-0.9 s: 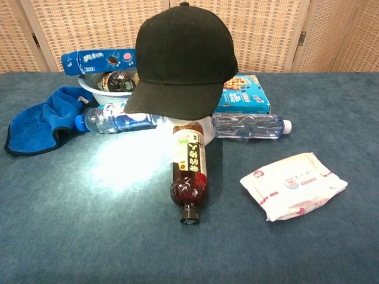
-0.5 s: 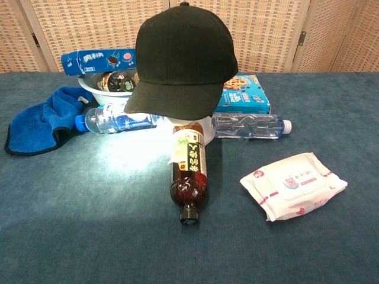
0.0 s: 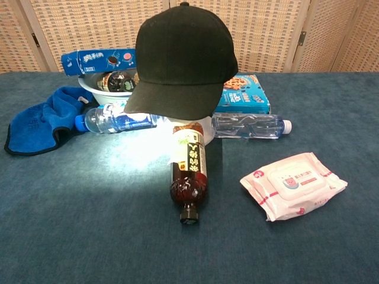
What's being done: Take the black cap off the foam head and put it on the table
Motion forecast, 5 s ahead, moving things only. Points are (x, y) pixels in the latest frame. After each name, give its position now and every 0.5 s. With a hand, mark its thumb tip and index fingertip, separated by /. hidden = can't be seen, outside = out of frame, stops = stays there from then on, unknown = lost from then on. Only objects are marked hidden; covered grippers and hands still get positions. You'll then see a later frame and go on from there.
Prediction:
black baseball cap: (183, 62) (183, 62) (183, 62) (183, 62) (183, 62) (182, 60) (181, 54) (179, 42) (176, 25) (169, 12) (166, 0)
right robot hand: outside outside (291, 120)/(255, 68) (257, 127)/(221, 78) (221, 130)/(186, 84) (192, 121)/(162, 81) (181, 100)/(157, 82) (175, 51)/(158, 40) outside outside outside

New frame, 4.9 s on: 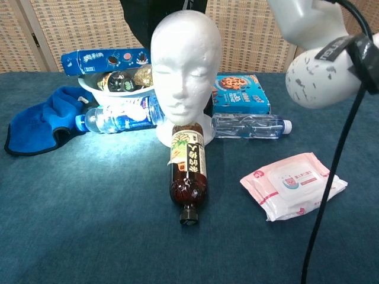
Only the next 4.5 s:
black baseball cap: (164, 0) (182, 0) (255, 0) (294, 25) (296, 62) (297, 82) (308, 96) (313, 106) (314, 120) (314, 120)
right robot hand: outside outside outside outside (334, 0)/(327, 0) (333, 47)/(326, 32) (342, 111)/(332, 82) (374, 121)/(352, 59) outside outside

